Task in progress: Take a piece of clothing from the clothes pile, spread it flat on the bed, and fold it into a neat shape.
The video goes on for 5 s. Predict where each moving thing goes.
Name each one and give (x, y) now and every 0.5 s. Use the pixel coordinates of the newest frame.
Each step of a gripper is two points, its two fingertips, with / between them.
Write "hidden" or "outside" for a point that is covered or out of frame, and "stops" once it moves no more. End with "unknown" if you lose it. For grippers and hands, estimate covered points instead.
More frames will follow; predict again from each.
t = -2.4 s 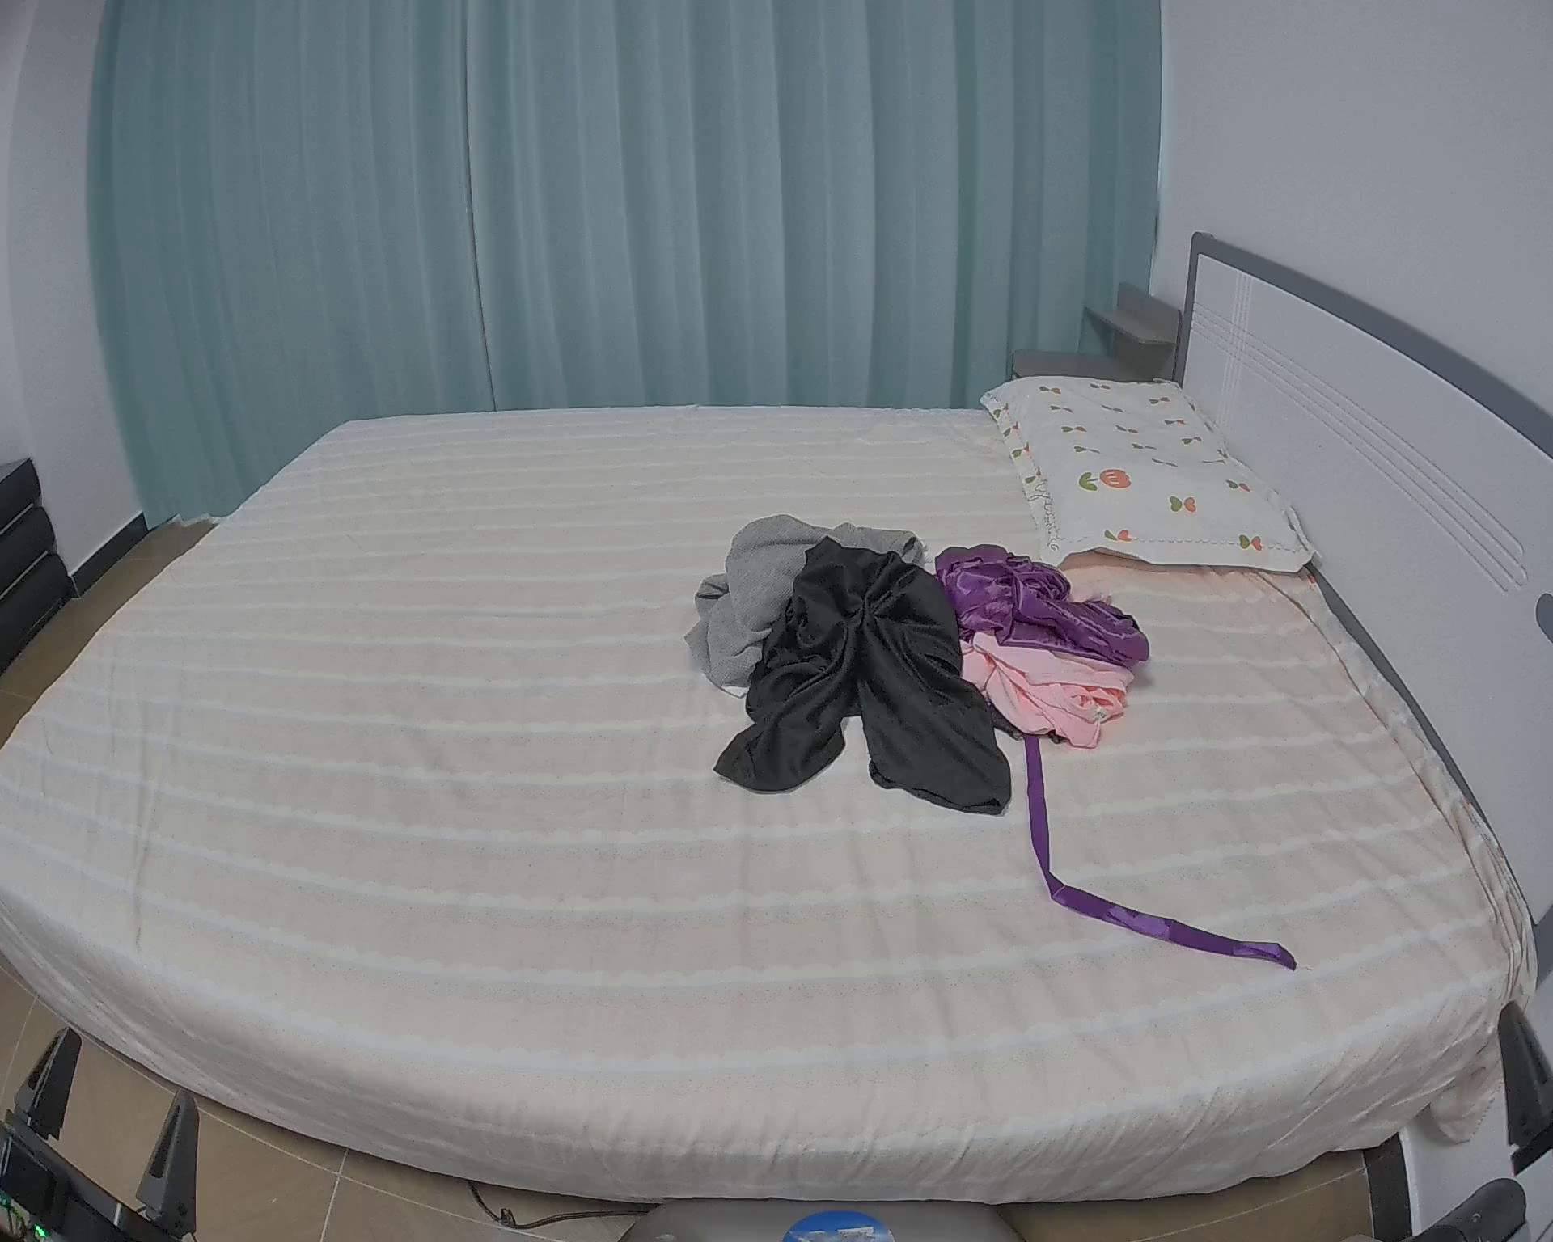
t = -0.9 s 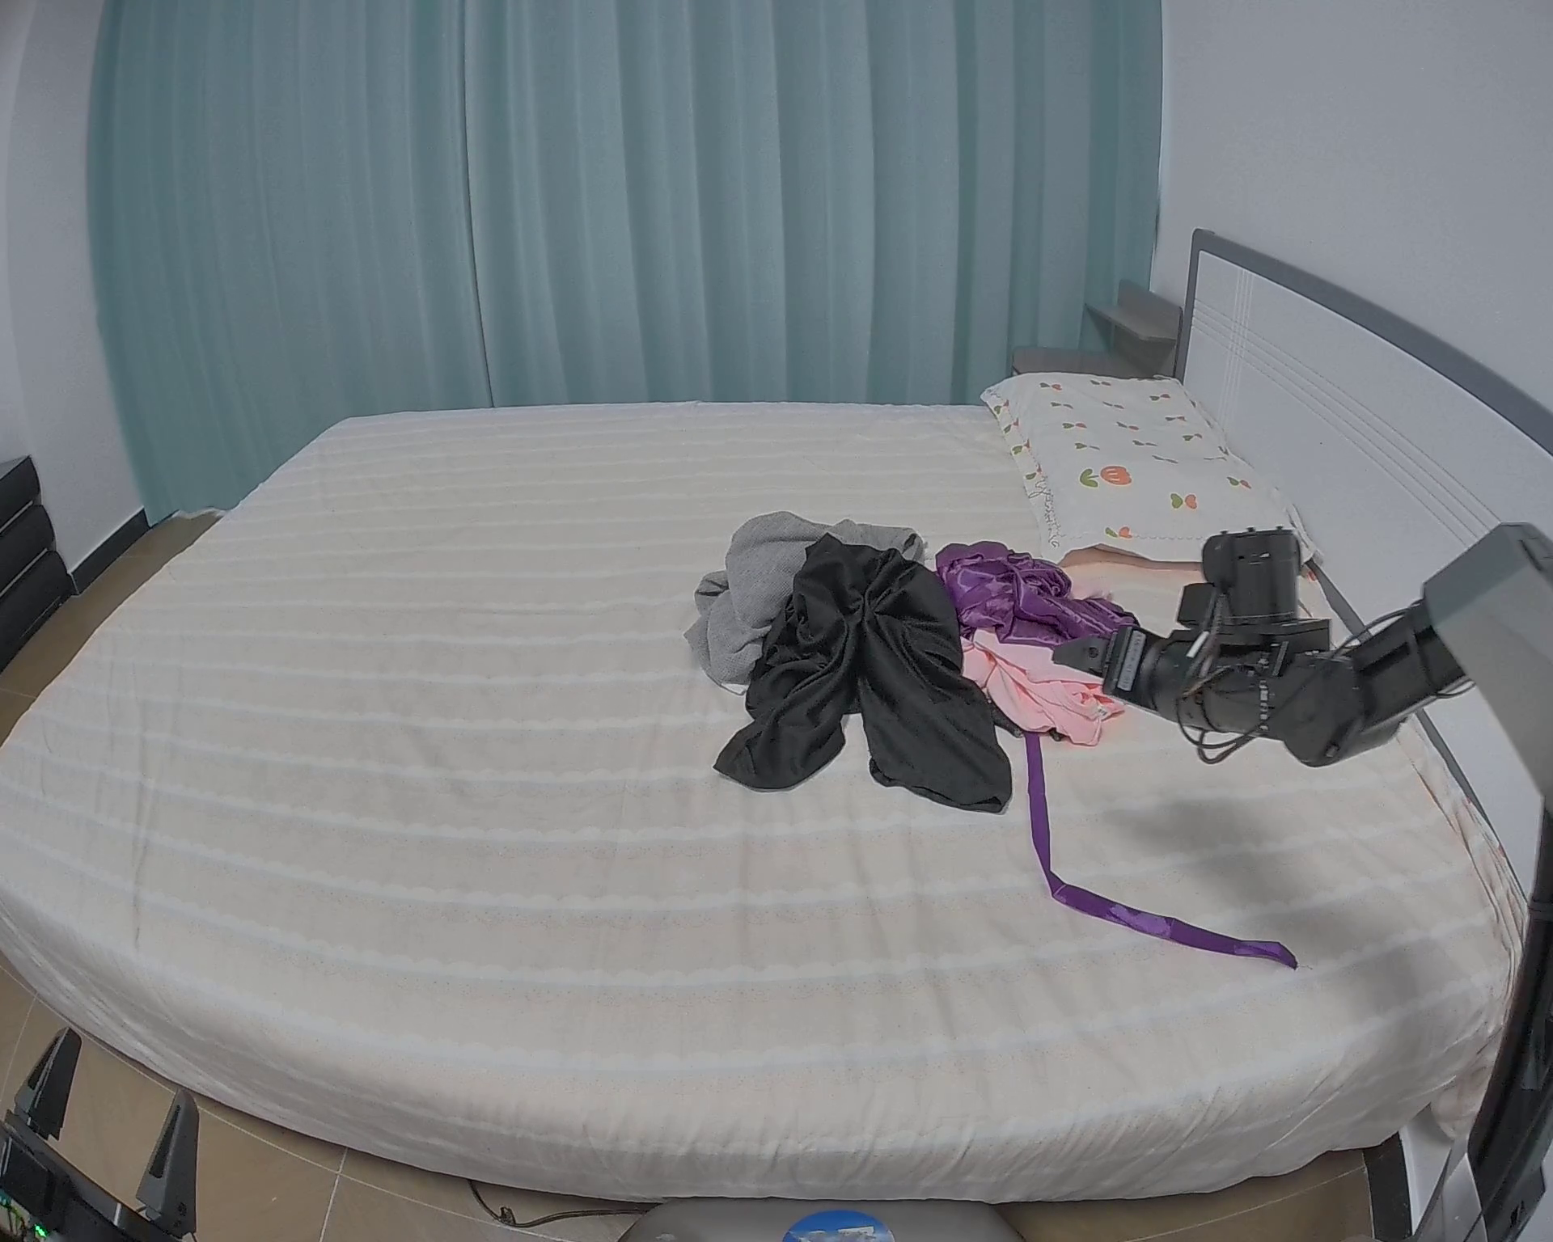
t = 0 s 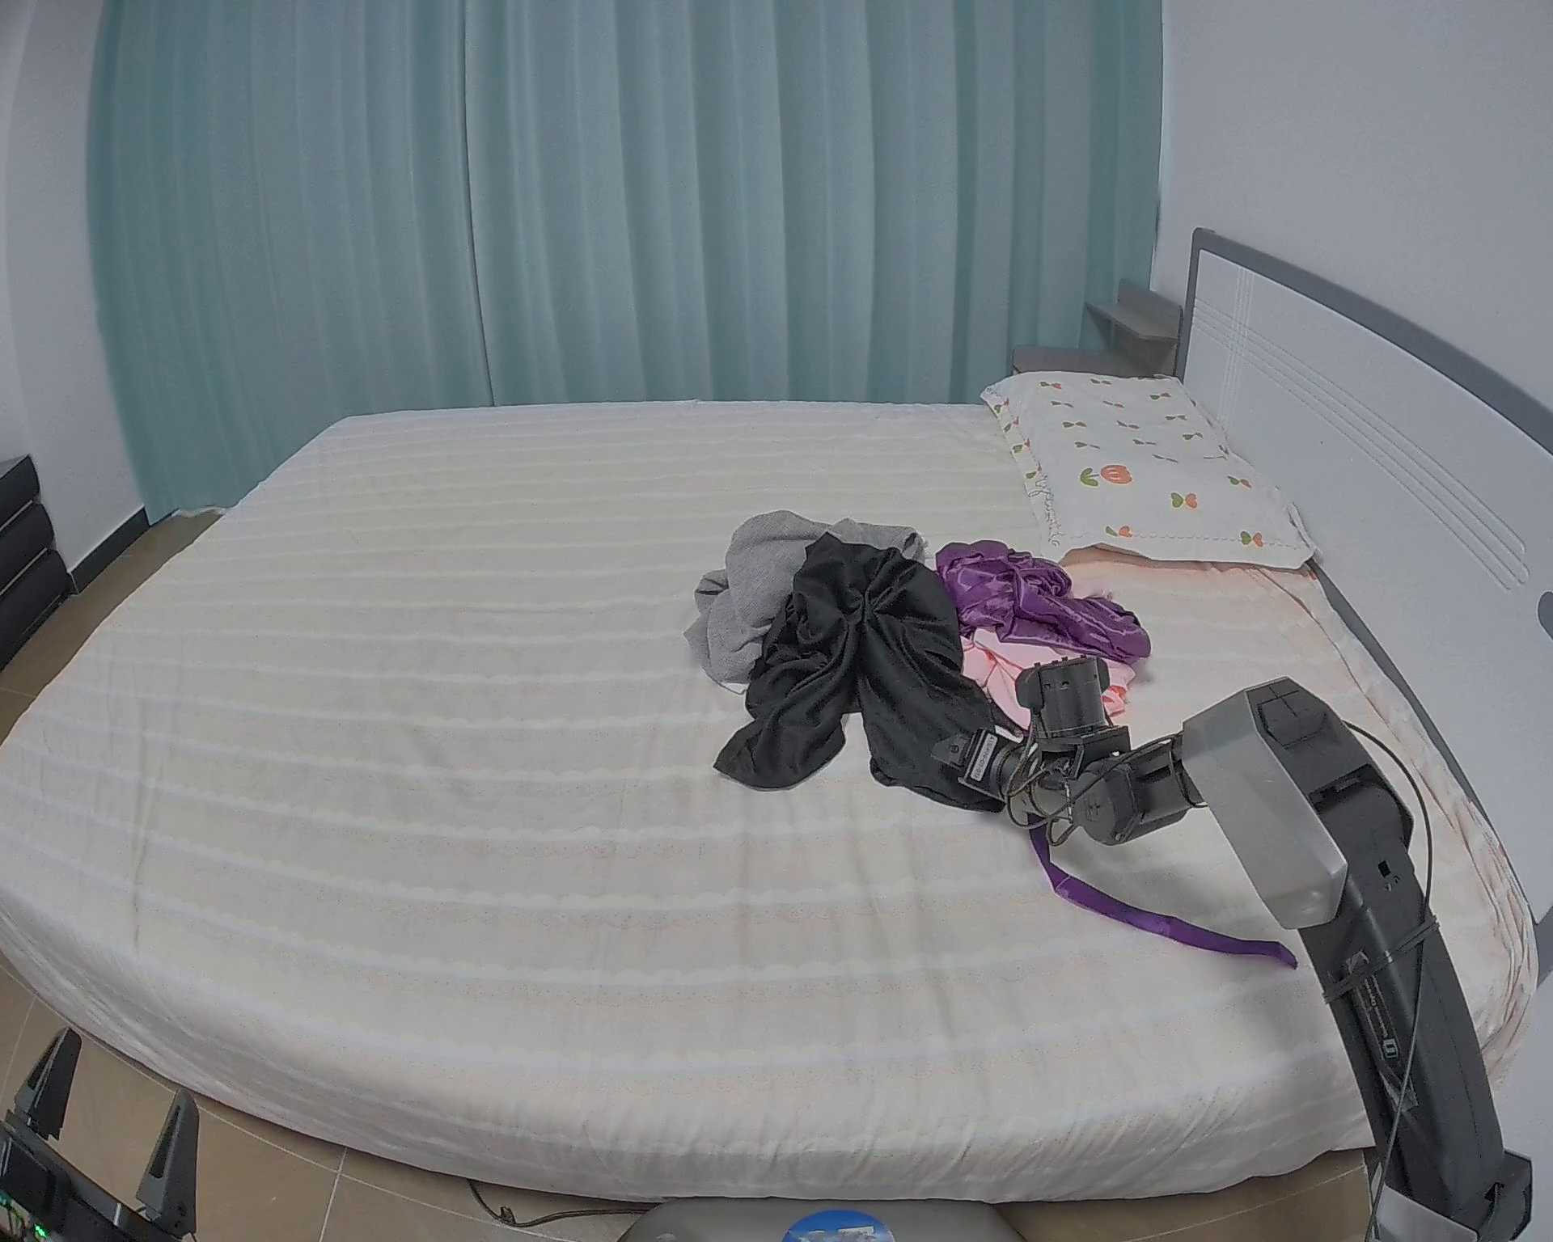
black T-shirt: (866, 677) (866, 677) (871, 679) (909, 723) (995, 764) (1031, 781) (1014, 767) (1007, 747) (1002, 732) (1001, 728) (999, 745)
robot's left gripper: (78, 1035)/(187, 1096) (78, 1035)/(187, 1096) (78, 1035)/(187, 1096) (78, 1033)/(190, 1099) (78, 1031)/(192, 1100) (34, 980)/(127, 1055) (172, 898)/(272, 969) (425, 884)/(541, 932) (694, 929)/(805, 958) (773, 925)/(875, 940) (775, 903)/(781, 902)
robot's right gripper: (943, 754)/(1019, 789) (975, 774)/(979, 776) (988, 783)/(992, 786) (1045, 749)/(1048, 753) (1209, 572)/(1210, 578) (1235, 525)/(1234, 532) (1208, 486)/(1208, 493) (1187, 436)/(1187, 444) (1164, 392)/(1165, 399) (1153, 380)/(1154, 387) (1168, 430)/(1169, 437)

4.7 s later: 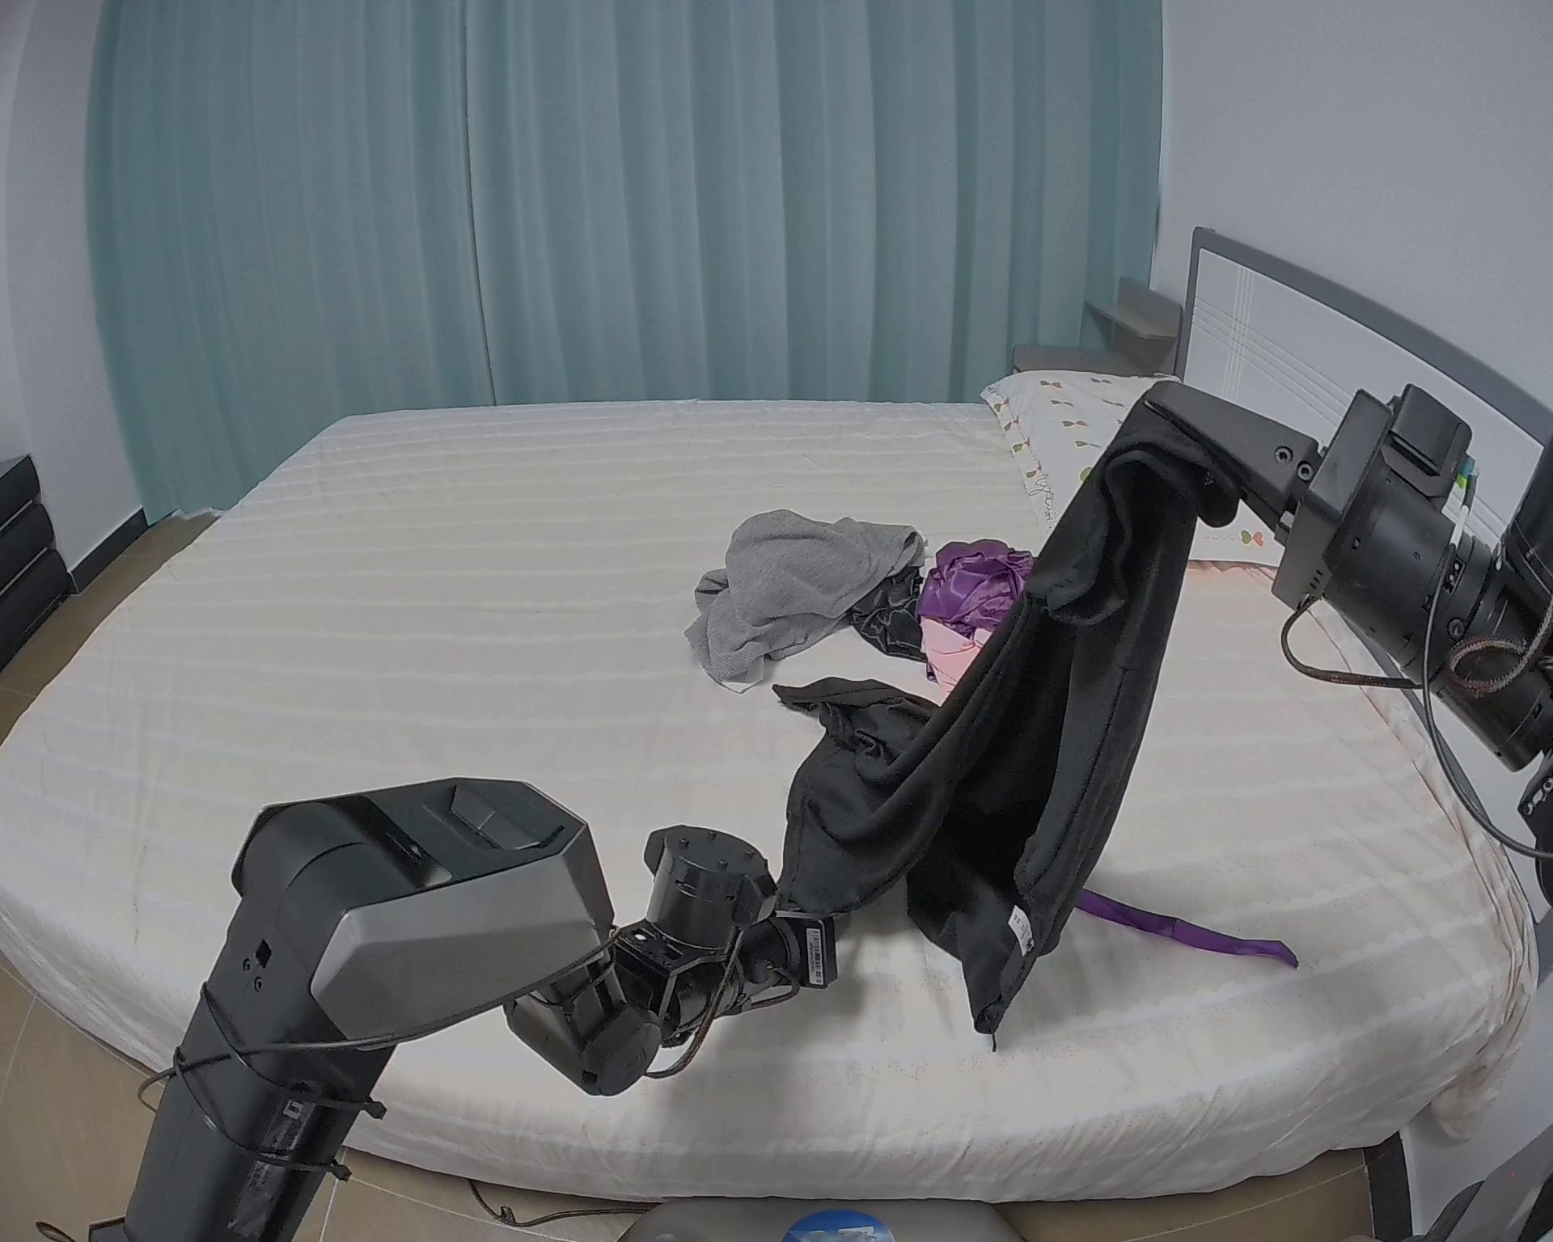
black T-shirt: (1002, 730) (992, 744) (957, 724) (884, 764) (862, 837) (859, 835) (866, 826) (903, 817) (941, 814) (960, 825) (966, 831)
robot's left gripper: (799, 914)/(843, 917) (729, 871)/(735, 871) (550, 642)/(557, 639) (514, 613)/(520, 609) (586, 799)/(592, 795) (586, 822)/(592, 819) (584, 807)/(590, 804) (578, 792)/(583, 788) (558, 760)/(563, 757) (533, 731)/(538, 727) (528, 729)/(533, 725)
robot's right gripper: (1159, 398)/(1160, 405) (1149, 472)/(1151, 478) (1168, 320)/(1171, 327) (1120, 547)/(1123, 552) (1064, 680)/(1067, 685) (1065, 704)/(1068, 709) (1073, 699)/(1077, 704) (1100, 670)/(1105, 674) (1116, 631)/(1120, 635) (1118, 624)/(1122, 628) (1115, 618)/(1120, 622)

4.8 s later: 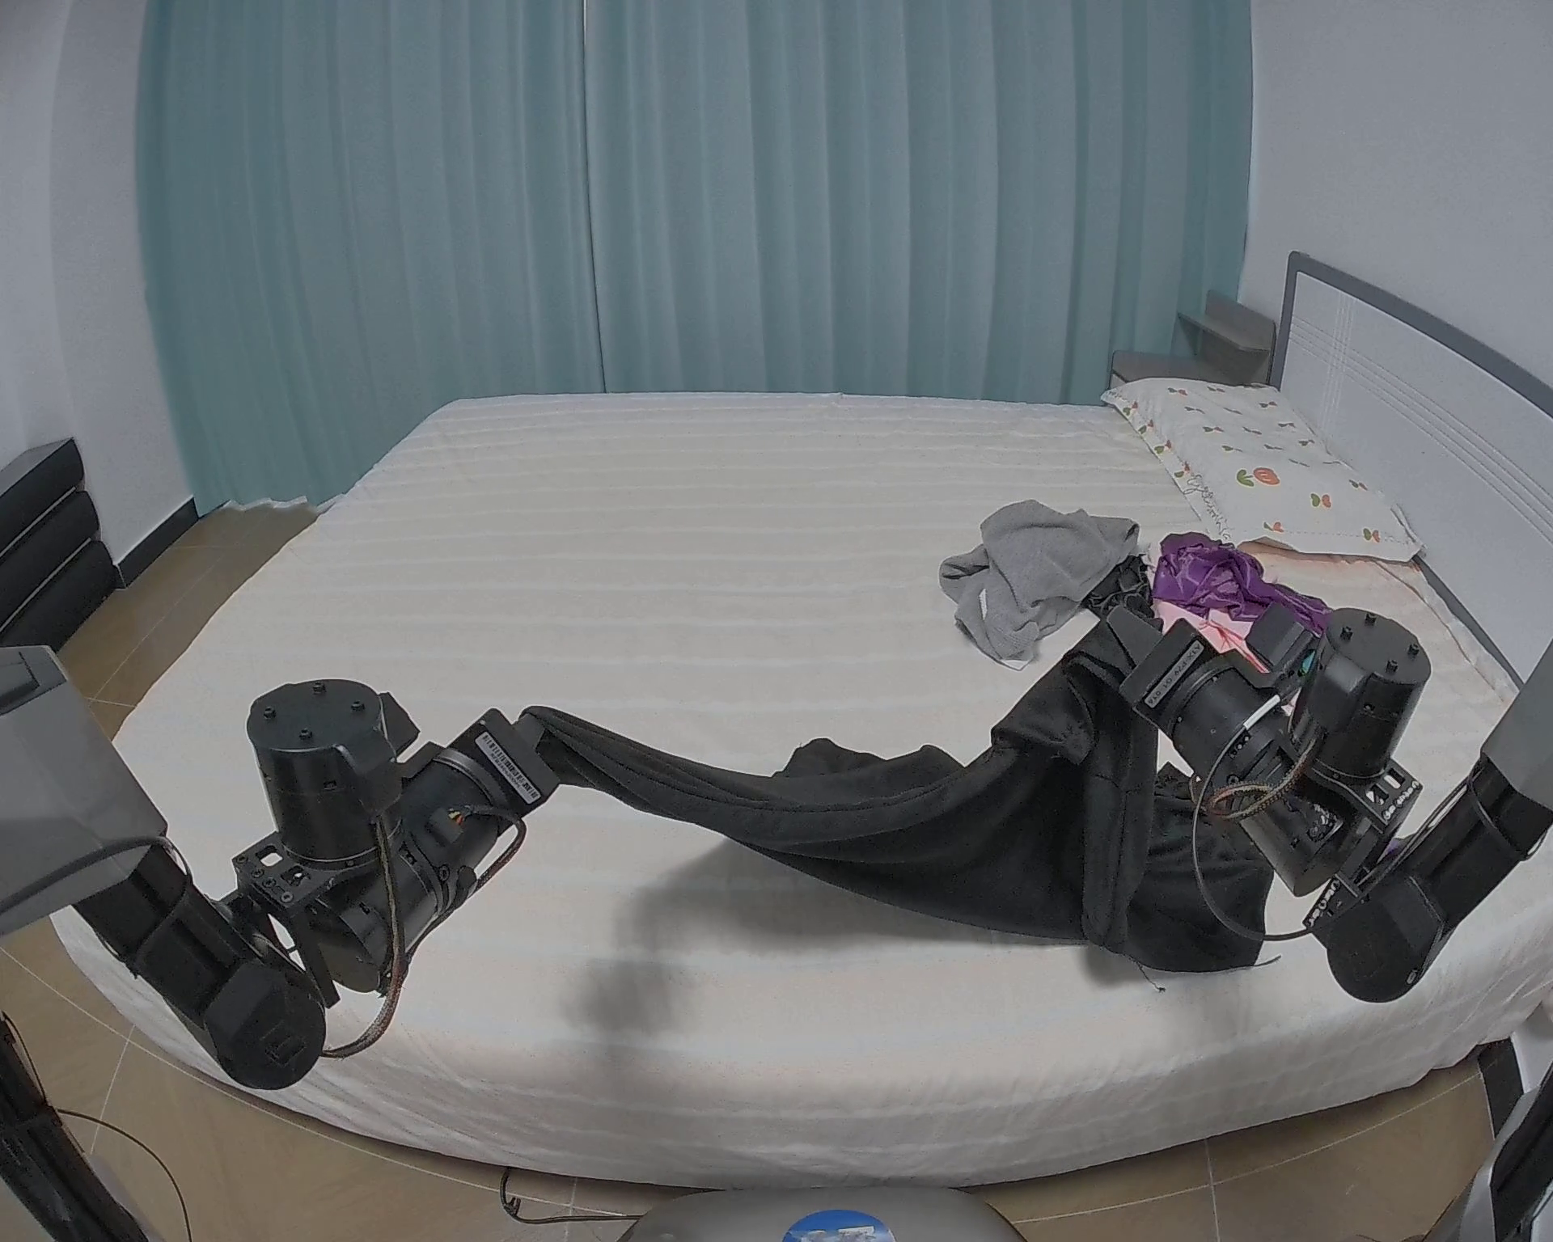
black T-shirt: (966, 830) (966, 832) (968, 847) (956, 788) (976, 657) (912, 699) (886, 805) (877, 887) (869, 929) stops
robot's left gripper: (530, 728)/(535, 724) (524, 740)/(529, 736) (525, 773)/(530, 770) (477, 740)/(484, 737) (396, 636)/(402, 632) (448, 488)/(455, 483) (555, 554)/(561, 550) (603, 659)/(608, 657) (566, 758)/(648, 712) (524, 750)/(595, 687) (501, 878)/(570, 804)
robot's right gripper: (1117, 621)/(1122, 625) (1111, 628)/(1115, 632) (1150, 676)/(1155, 680) (1271, 586)/(1274, 592) (1433, 279)/(1434, 288) (1315, 278)/(1318, 285) (1203, 421)/(1207, 426) (1123, 597)/(1127, 601) (1082, 655)/(1146, 703) (1097, 623)/(1155, 675) (1066, 720)/(1133, 764)

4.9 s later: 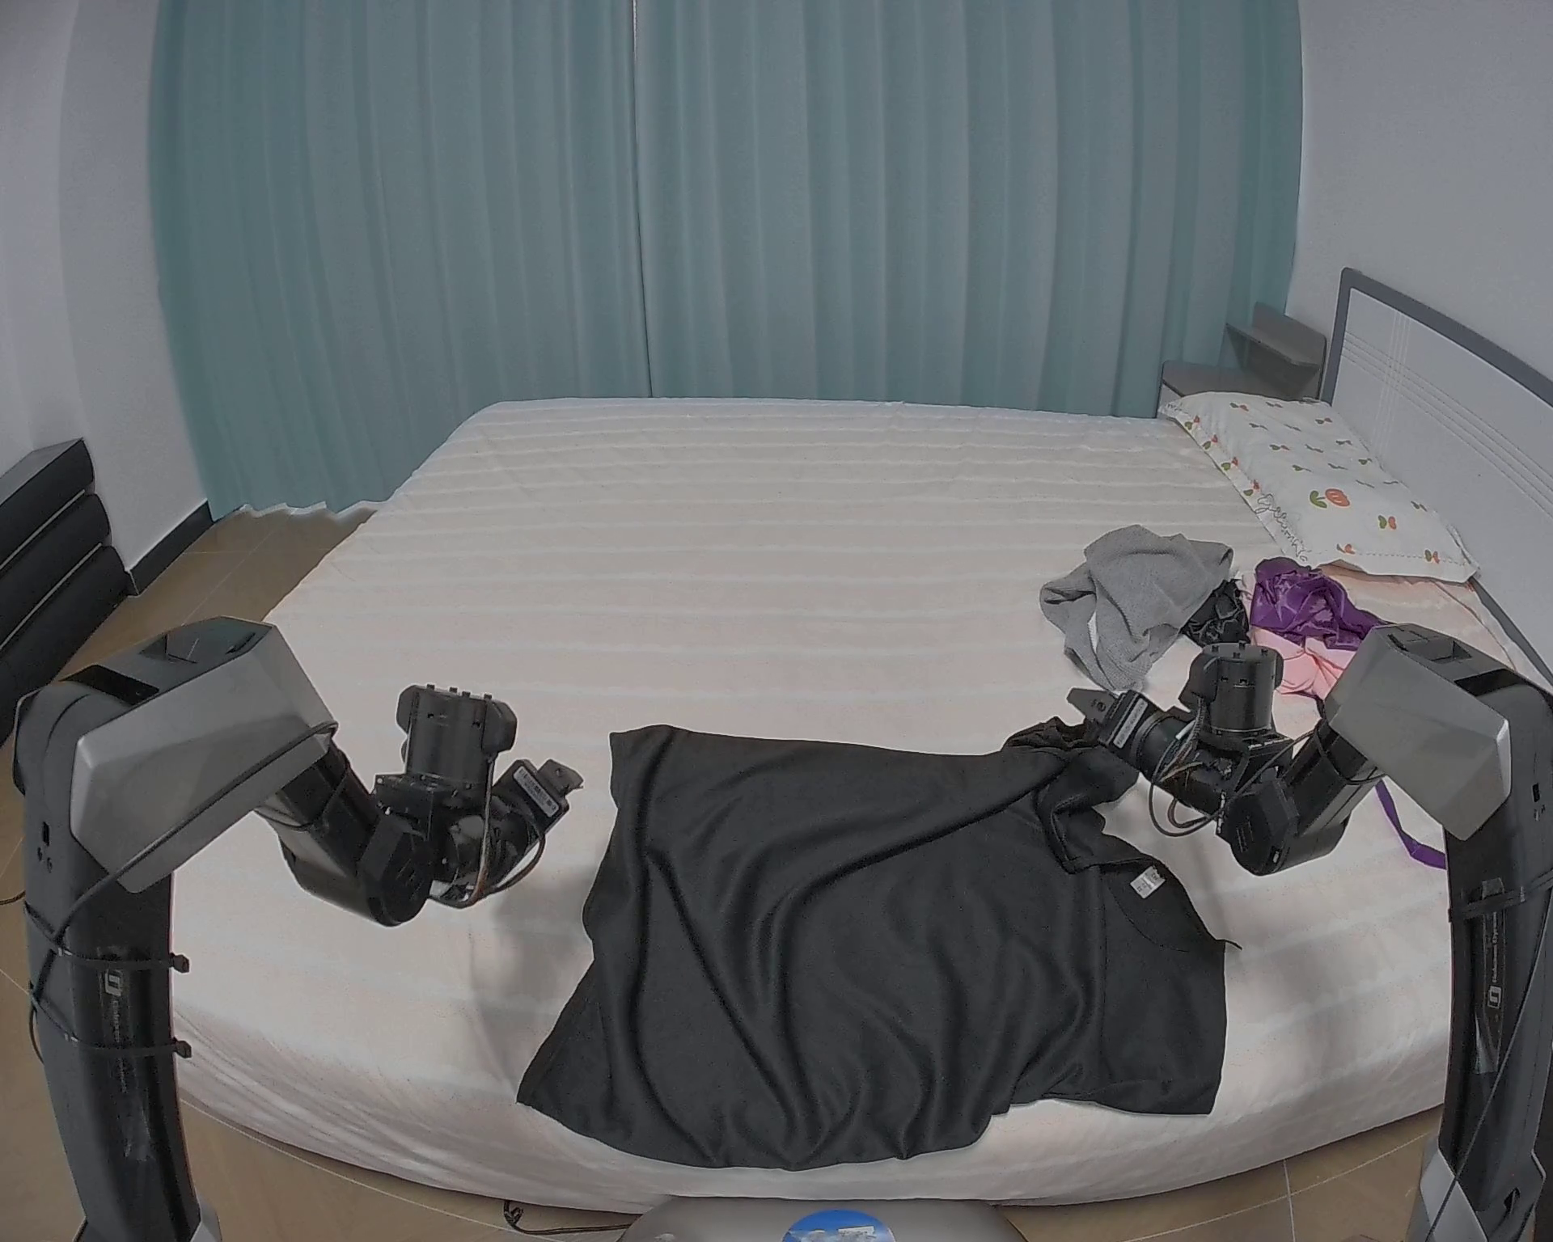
black T-shirt: (866, 936) (866, 936) (868, 935) (872, 932) (874, 931) (874, 926) (872, 911) (869, 900) (798, 902) (791, 890) (791, 882)
robot's left gripper: (505, 855)/(575, 783) (491, 905)/(553, 825) (487, 904)/(548, 823) (486, 909)/(547, 828) (481, 905)/(541, 824) (478, 913)/(538, 833) (486, 928)/(547, 850) (501, 937)/(566, 860) (501, 938)/(566, 860) (486, 953)/(552, 877) (450, 1020)/(520, 948)
robot's right gripper: (1075, 699)/(1139, 746) (1018, 792)/(1098, 814) (1087, 789)/(1092, 790) (1167, 719)/(1180, 725) (1143, 712)/(1202, 757) (1165, 767)/(1216, 826) (1180, 794)/(1216, 872) (1166, 817)/(1204, 893) (1160, 820)/(1199, 895) (1151, 834)/(1192, 908) (1141, 841)/(1183, 914)

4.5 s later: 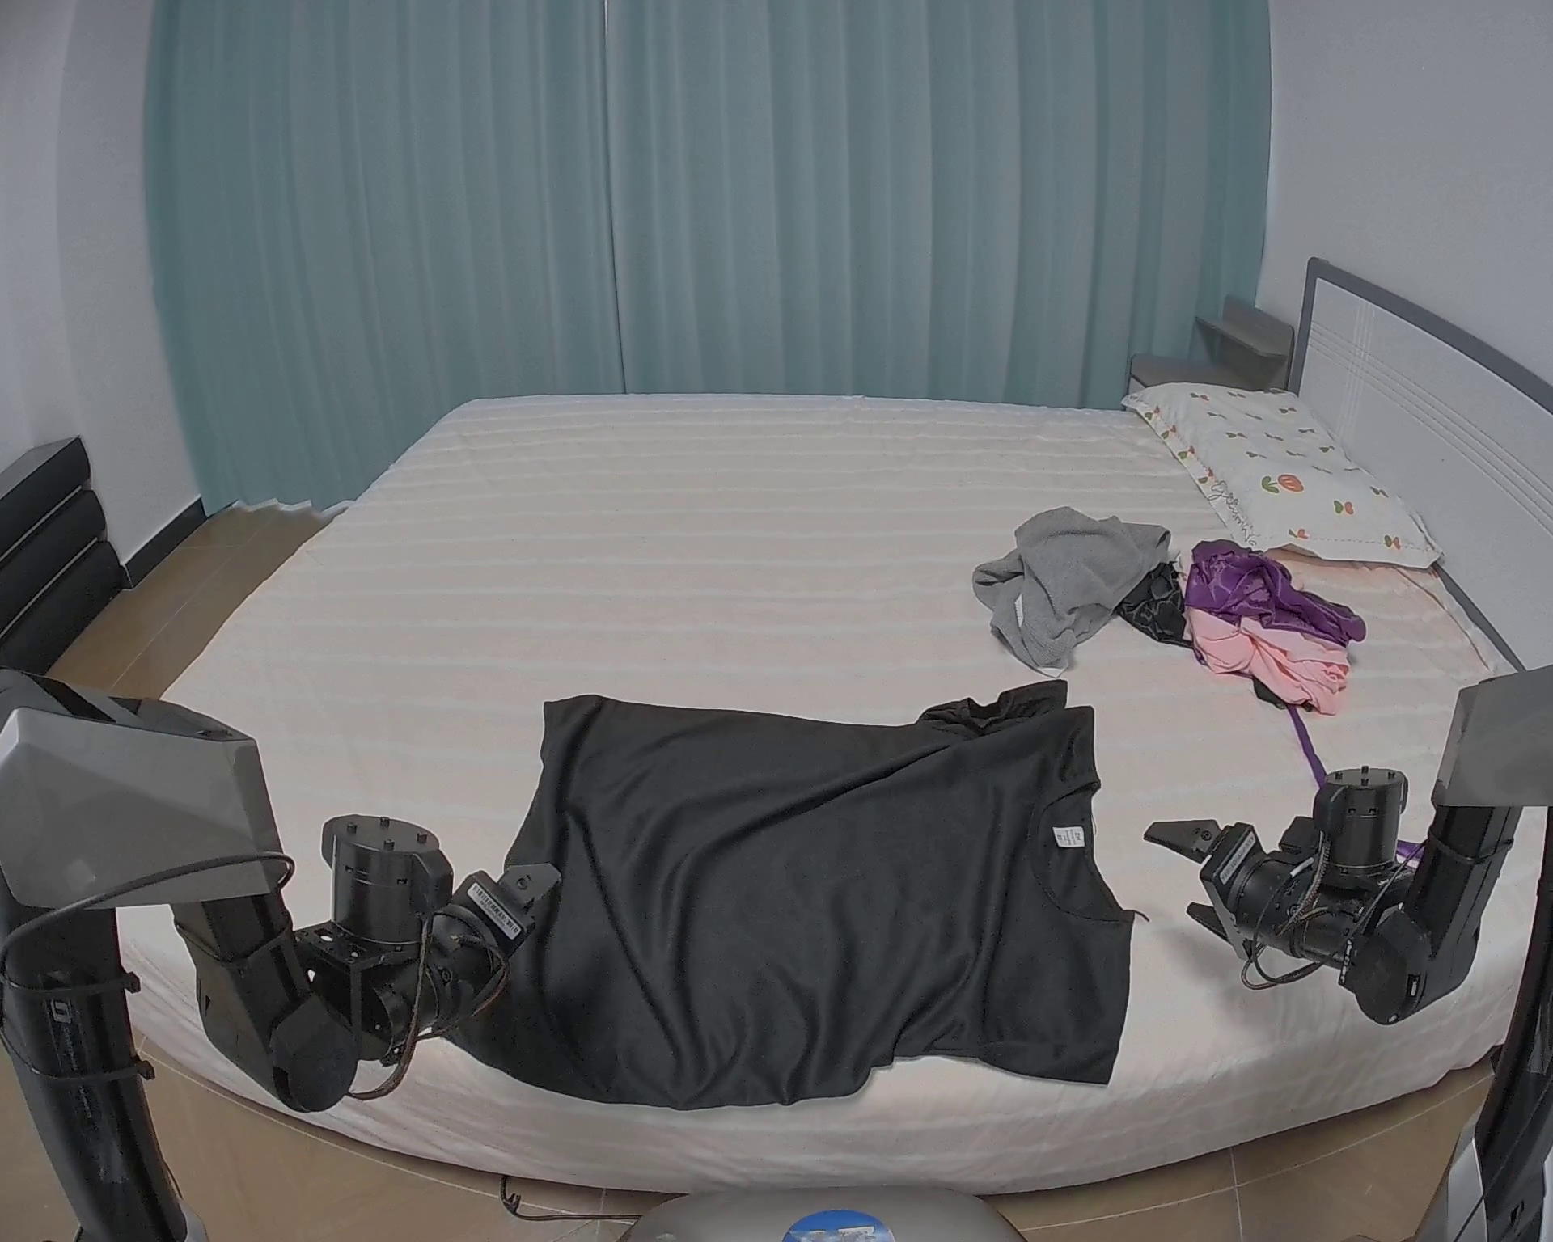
black T-shirt: (791, 890) (791, 882) (791, 873) (791, 866) (786, 866) (784, 866) (784, 864) (786, 844) (784, 820) stops
robot's left gripper: (486, 953)/(552, 877) (450, 1020)/(520, 948) (429, 1010)/(504, 948) (438, 992)/(496, 952) (430, 967)/(434, 964) (413, 953)/(418, 949) (410, 945)/(414, 941) (386, 901)/(390, 897) (375, 865)/(378, 861) (385, 873)/(388, 868) (387, 881)/(390, 876)
robot's right gripper: (1151, 834)/(1192, 908) (1141, 841)/(1183, 914) (1140, 844)/(1182, 917) (1139, 849)/(1181, 922) (1100, 910)/(1158, 964) (1061, 944)/(1128, 988) (1091, 948)/(1095, 949) (1118, 849)/(1122, 852) (1100, 779)/(1104, 782) (1058, 749)/(1110, 792) (1068, 823)/(1129, 870)

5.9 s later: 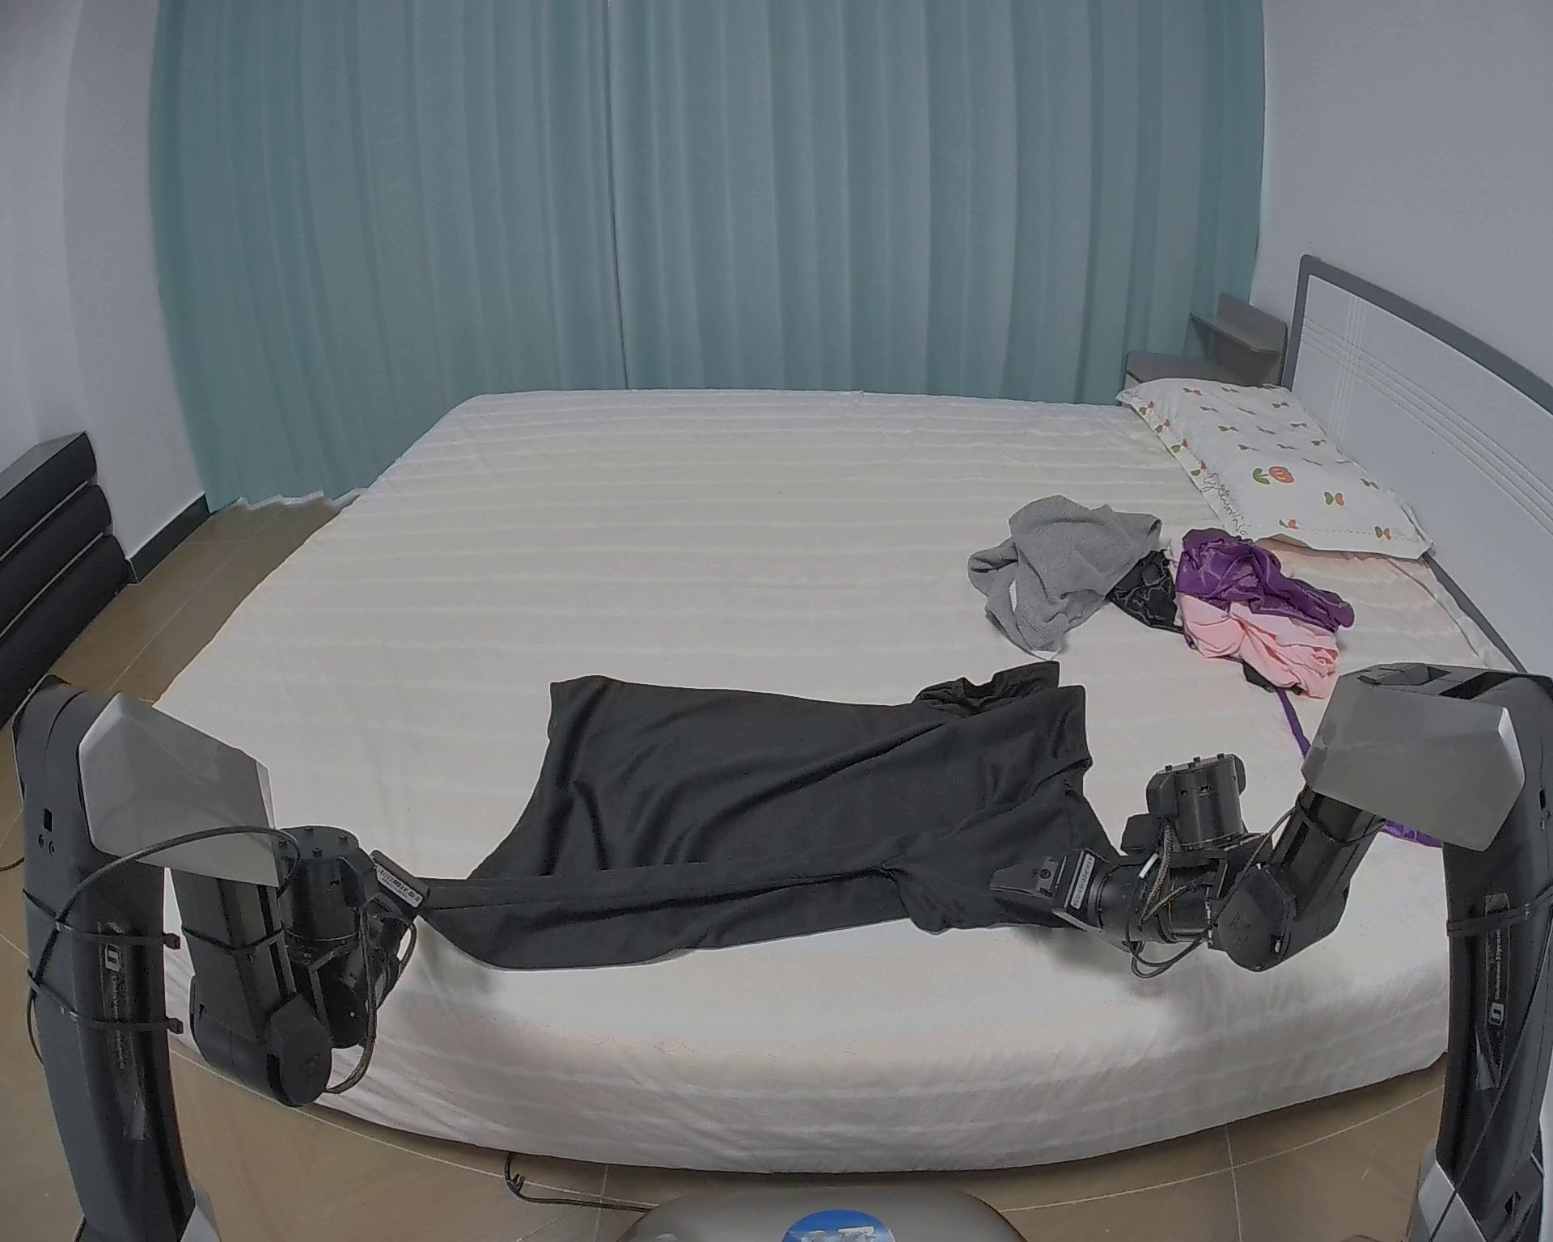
black T-shirt: (781, 817) (788, 830) (803, 856) (825, 881) (818, 886) (818, 888) (818, 888) (818, 890) (823, 941) (833, 948) (843, 954)
robot's left gripper: (386, 884)/(389, 880) (387, 887)/(390, 883) (403, 936)/(407, 932) (425, 998)/(430, 995) (447, 1037)/(452, 1035) (447, 1042)/(452, 1040) (401, 1054)/(491, 1013) (392, 1001)/(472, 945) (391, 994)/(470, 936) (397, 992)/(471, 928) (404, 983)/(478, 918)
robot's right gripper: (999, 881)/(1068, 920) (1055, 906)/(1059, 909) (1138, 974)/(1142, 977) (1185, 1047)/(1189, 1048) (1162, 1040)/(1175, 1043) (1123, 987)/(1193, 1007) (1127, 925)/(1188, 967) (1131, 869)/(1177, 934) (1127, 876)/(1173, 941) stops

